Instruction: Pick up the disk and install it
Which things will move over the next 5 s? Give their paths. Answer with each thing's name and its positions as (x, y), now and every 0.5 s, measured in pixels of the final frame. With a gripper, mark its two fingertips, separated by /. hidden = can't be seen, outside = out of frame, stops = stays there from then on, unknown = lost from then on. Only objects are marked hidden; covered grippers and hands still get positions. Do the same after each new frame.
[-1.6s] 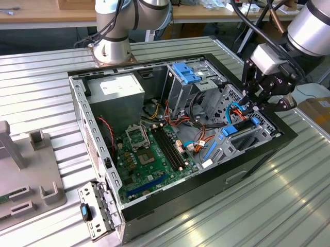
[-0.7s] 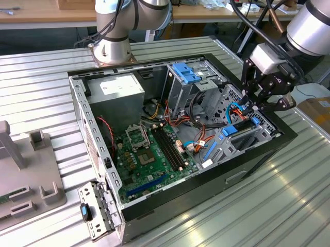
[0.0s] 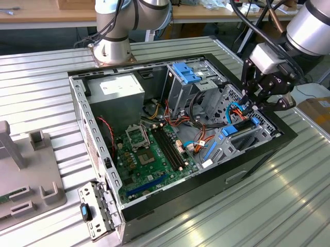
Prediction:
gripper: (243, 104)/(249, 111) (247, 103)/(252, 110) (248, 105)/(253, 112) (248, 105)/(253, 112) (248, 105)/(253, 112) (247, 107)/(252, 114) (245, 109)/(250, 116) (245, 109)/(250, 116) (246, 111)/(249, 115) stops

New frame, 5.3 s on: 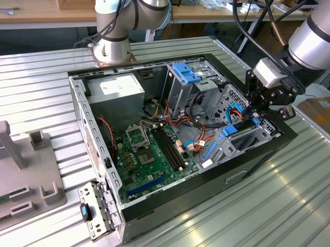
gripper: (247, 115)/(249, 117) (248, 117)/(250, 119) (246, 119)/(248, 121) (245, 119)/(247, 121) (245, 119)/(247, 121) (245, 119)/(247, 121) (245, 119)/(247, 121) (245, 119)/(247, 121) (245, 120)/(246, 122) stops

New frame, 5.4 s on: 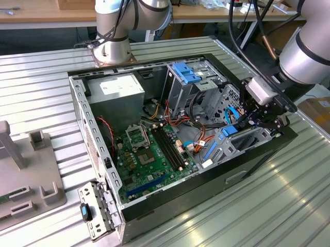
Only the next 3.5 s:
gripper: (244, 122)/(245, 124) (243, 122)/(245, 124) (243, 122)/(245, 124) (241, 119)/(248, 128) (242, 115)/(251, 126) (247, 108)/(257, 119) (251, 102)/(261, 113) (251, 102)/(261, 113)

